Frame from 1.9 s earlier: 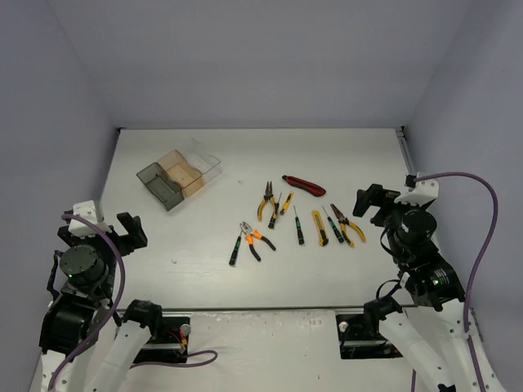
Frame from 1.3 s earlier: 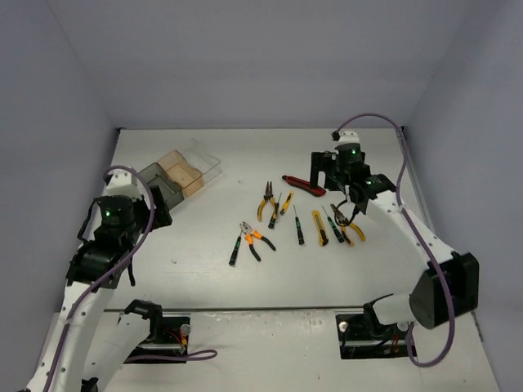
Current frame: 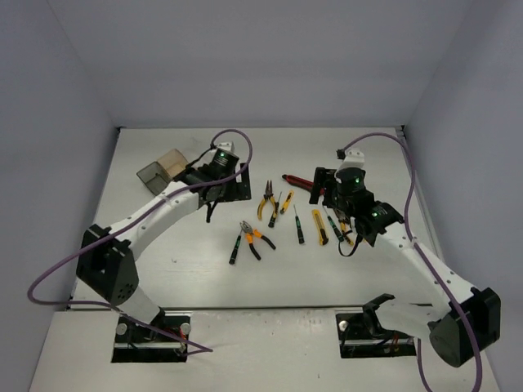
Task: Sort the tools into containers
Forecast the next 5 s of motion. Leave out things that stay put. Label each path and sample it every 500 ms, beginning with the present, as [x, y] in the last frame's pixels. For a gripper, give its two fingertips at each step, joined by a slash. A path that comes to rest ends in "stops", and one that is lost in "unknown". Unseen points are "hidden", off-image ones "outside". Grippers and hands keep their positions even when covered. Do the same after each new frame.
orange and black pliers: [256, 239] [256, 239] [256, 239] [256, 239] [256, 239] [256, 239] [256, 239] [241, 228] [238, 227] stops
green and black screwdriver: [235, 249] [235, 249] [237, 248] [237, 248] [237, 248] [237, 248] [237, 248] [233, 252] [228, 255] stops
robot's left gripper: [222, 198]/[247, 195] [239, 232]/[263, 225] [244, 239]/[266, 230] [243, 237]/[262, 228] [240, 229]/[254, 222] [247, 229]/[255, 225] [249, 228]/[252, 226] [234, 213]/[237, 211] [231, 212]/[234, 211] [230, 211]/[238, 209] [226, 217]/[244, 211]
robot's right gripper: [311, 190]/[334, 191] [313, 208]/[336, 209] [314, 211]/[337, 212] [313, 212]/[337, 213] [313, 213]/[336, 213] stops

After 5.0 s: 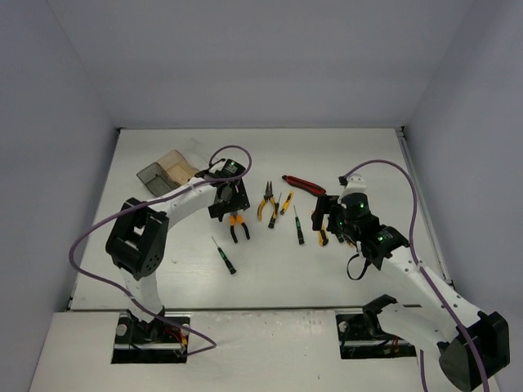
orange and black pliers: [237, 223] [238, 224] [220, 210] [170, 186] [156, 184] [160, 184] [163, 191] stops
yellow long-nose pliers: [267, 202] [267, 202] [267, 202] [267, 202] [267, 202] [267, 202] [267, 202] [267, 202] [267, 202] [267, 202] [256, 212]
robot's left gripper: [225, 215]/[243, 210] [233, 223]/[244, 219] [229, 218]/[235, 216] [156, 180]/[161, 177] [150, 189]/[156, 186] [156, 184]/[161, 181] [155, 188]/[166, 181] [187, 164]/[207, 159] [251, 182]/[270, 182] [260, 193]/[278, 193] [257, 206]/[262, 206]

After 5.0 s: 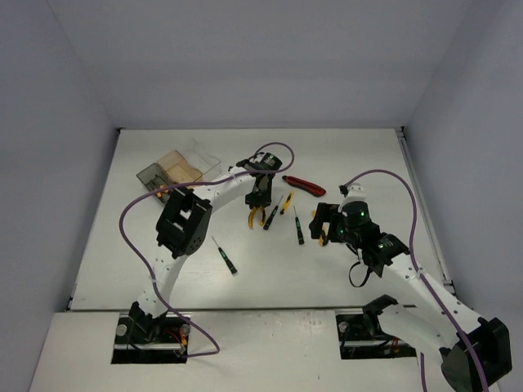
yellow long-nose pliers: [257, 211] [235, 233] [235, 233] [235, 233] [235, 233] [235, 233] [235, 232] [235, 231] [234, 223] [221, 219] [188, 197]
robot's left gripper: [257, 206]/[262, 206] [235, 225]/[241, 226] [230, 225]/[246, 227] [231, 228]/[248, 231] [230, 234]/[248, 238] [226, 239]/[245, 241] [229, 239]/[243, 240] [229, 238]/[243, 239] [228, 230]/[242, 231] [222, 226]/[236, 227] [189, 204]/[203, 201]

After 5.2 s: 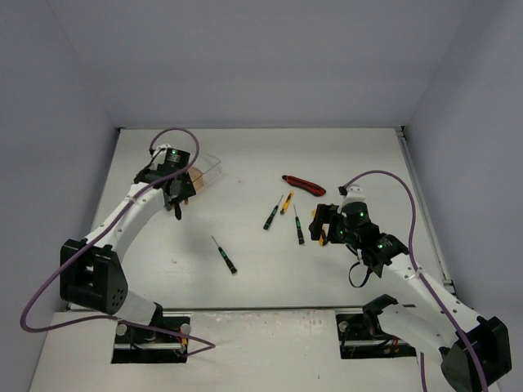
yellow long-nose pliers: [177, 189] [170, 190] [168, 191] [166, 190] [164, 190] [163, 189] hidden hidden hidden hidden [163, 189]
yellow long-nose pliers: hidden hidden hidden hidden hidden hidden [347, 225] [347, 226] [342, 228] [333, 225] [312, 219]
green and black screwdriver: [298, 228] [298, 228] [298, 228] [298, 228] [298, 228] [298, 228] [298, 228] [298, 228] [294, 227] [280, 221] [279, 220]
green and black screwdriver: hidden hidden hidden hidden hidden [334, 226] [334, 226] [333, 226] [322, 223] stops
robot's left gripper: [170, 200]/[184, 194] [164, 198]/[176, 192] [162, 199]/[174, 193] [160, 193]/[174, 186] [156, 184]/[173, 175] [160, 199]/[180, 194] [165, 216]/[184, 212] [167, 215]/[186, 212] [168, 215]/[188, 212] [201, 218]/[219, 218] [246, 223]/[262, 225]
robot's right gripper: [309, 227]/[333, 228] [309, 227]/[334, 228] [309, 227]/[334, 228] [309, 227]/[334, 228] [309, 229]/[333, 230] [328, 219]/[348, 224] [335, 204]/[349, 206] [332, 213]/[347, 215] [338, 213]/[341, 214] [329, 210]/[332, 210] [308, 202]/[311, 202]

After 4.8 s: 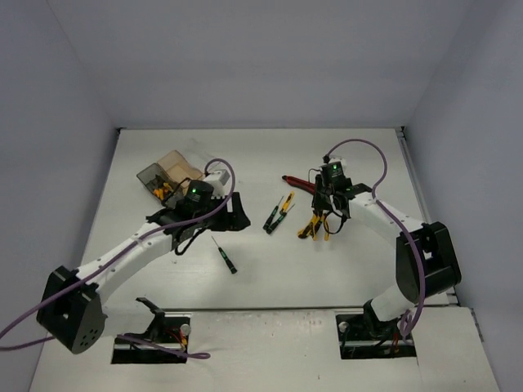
yellow long-nose pliers: [320, 220] [295, 217] [288, 218] [283, 218] [278, 219] [244, 213] [185, 193] [167, 189] [159, 188] stops
robot's left gripper: [232, 221]/[249, 222] [267, 220]/[283, 222] [277, 218]/[293, 219] [282, 219]/[292, 220] [286, 219]/[288, 219] [252, 216]/[254, 216] [173, 185]/[175, 183] [169, 188]/[170, 186] [166, 188]/[168, 186] [166, 190]/[170, 182] [145, 184]/[159, 169]
robot's right gripper: [313, 203]/[317, 203] [291, 197]/[295, 198] [283, 198]/[286, 199] [280, 199]/[283, 200] [279, 197]/[282, 199] [287, 179]/[305, 186] [313, 193]/[332, 199] [313, 204]/[332, 208] [312, 206]/[332, 211] stops

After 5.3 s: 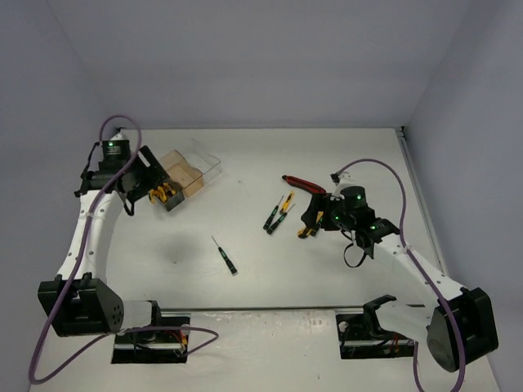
green and black screwdriver: [226, 256] [226, 256] [228, 256] [216, 228] [191, 174] [187, 174] [182, 175] stops
robot's left gripper: [151, 191]/[168, 178] [201, 238]/[222, 233] [218, 256]/[232, 251] [229, 255]/[230, 254] [194, 175]/[194, 175] [191, 179]/[192, 178] [180, 180]/[186, 173] [212, 161]/[226, 159] [261, 208]/[272, 214] [264, 209]/[275, 214] [268, 212]/[269, 212]
robot's right gripper: [302, 217]/[320, 217] [285, 228]/[303, 224] [287, 226]/[306, 222] [290, 229]/[310, 224] [290, 228]/[310, 224] [292, 229]/[311, 225] [292, 229]/[312, 225] [298, 226]/[318, 223] [303, 226]/[324, 225] stops

